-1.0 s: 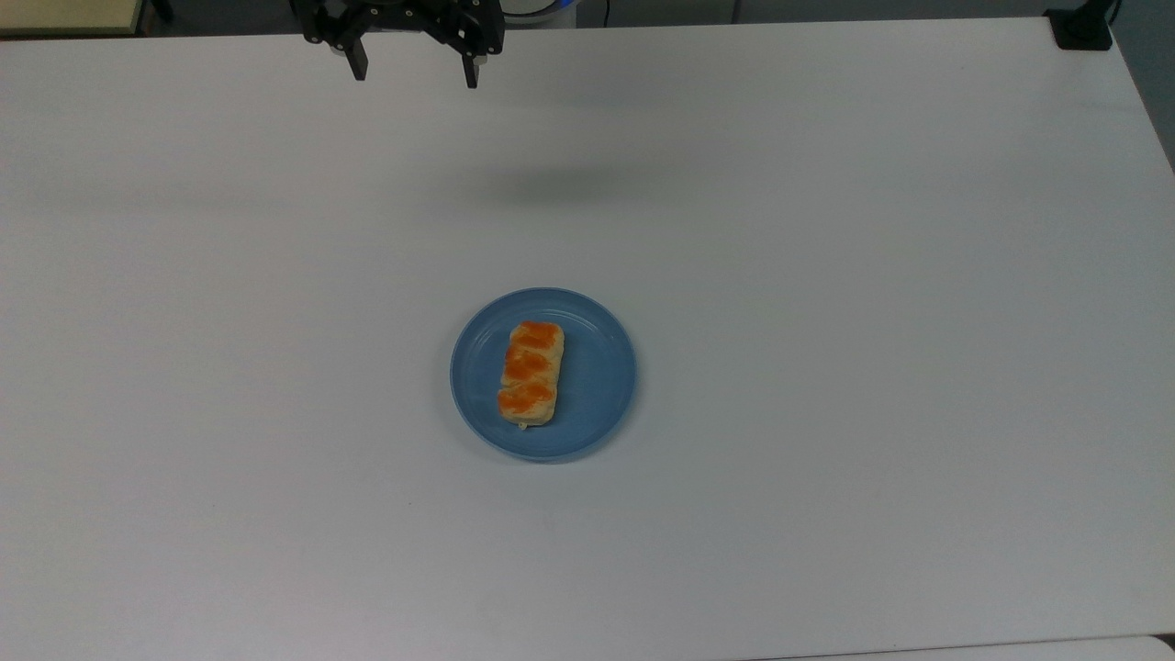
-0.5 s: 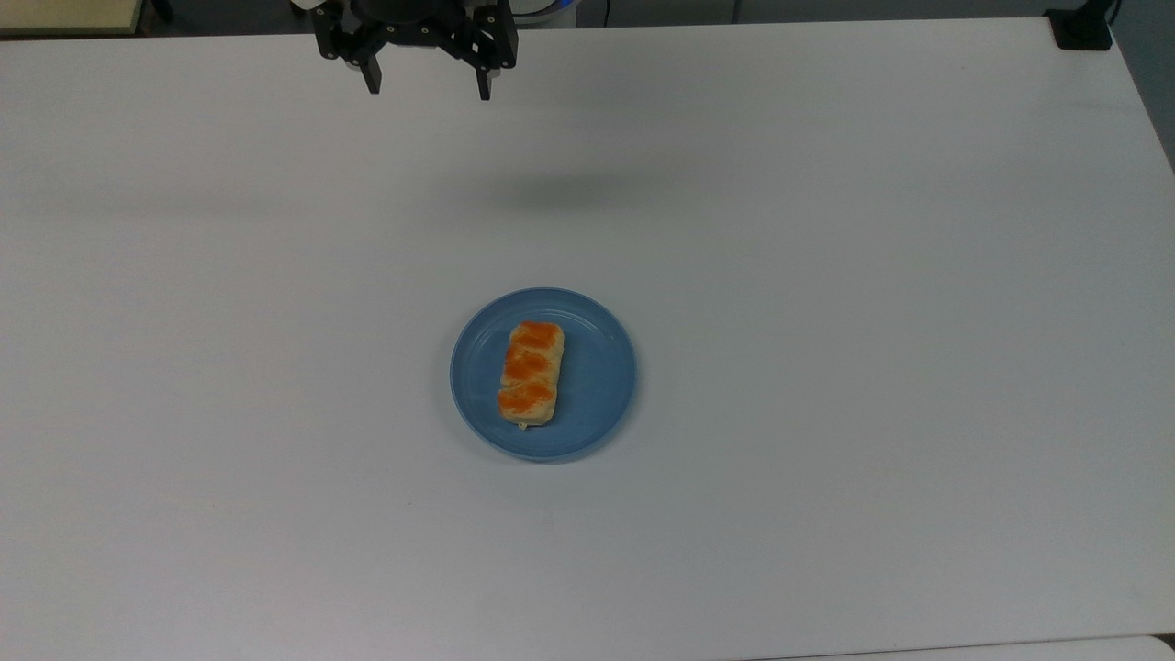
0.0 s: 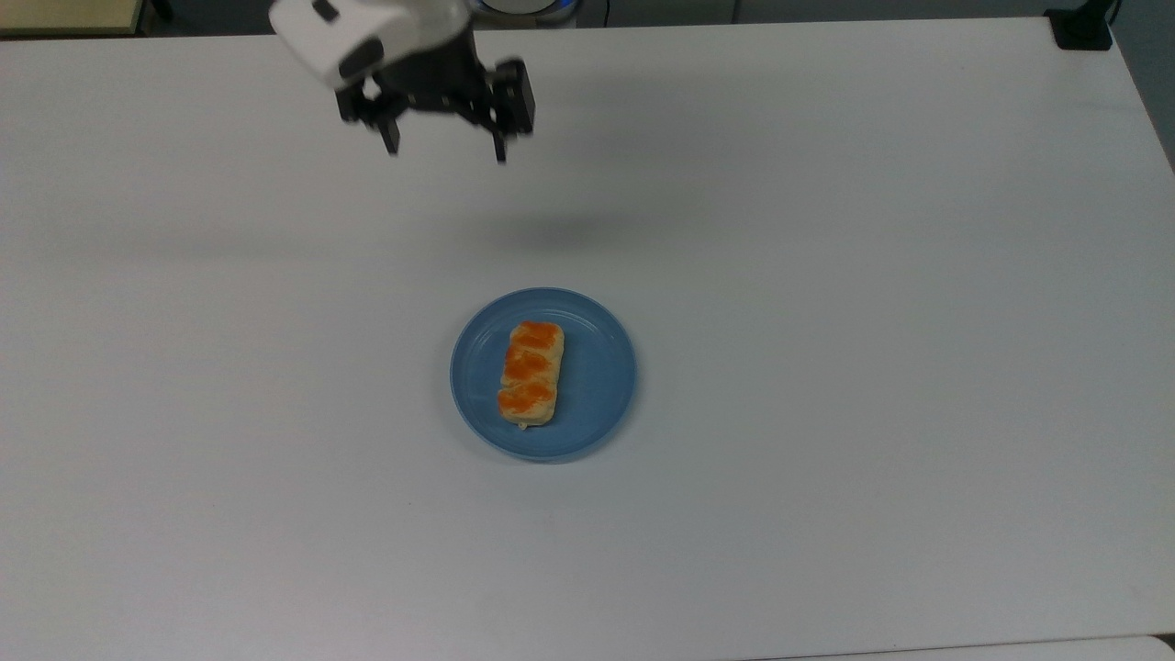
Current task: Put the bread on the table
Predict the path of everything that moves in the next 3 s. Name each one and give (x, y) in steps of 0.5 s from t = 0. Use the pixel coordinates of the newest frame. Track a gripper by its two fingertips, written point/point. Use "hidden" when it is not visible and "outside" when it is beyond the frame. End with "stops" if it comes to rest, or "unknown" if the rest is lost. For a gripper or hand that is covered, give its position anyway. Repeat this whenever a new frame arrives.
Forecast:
golden bread roll: (532, 375) (532, 375) (541, 377) (534, 301) (526, 178) (529, 187) (524, 197)
black robot gripper: (393, 154)/(501, 162) (446, 294)/(543, 304) (496, 369)/(569, 377) (505, 306)/(562, 310) (495, 185)/(549, 181) (500, 195)/(553, 195) (471, 175)/(554, 177)

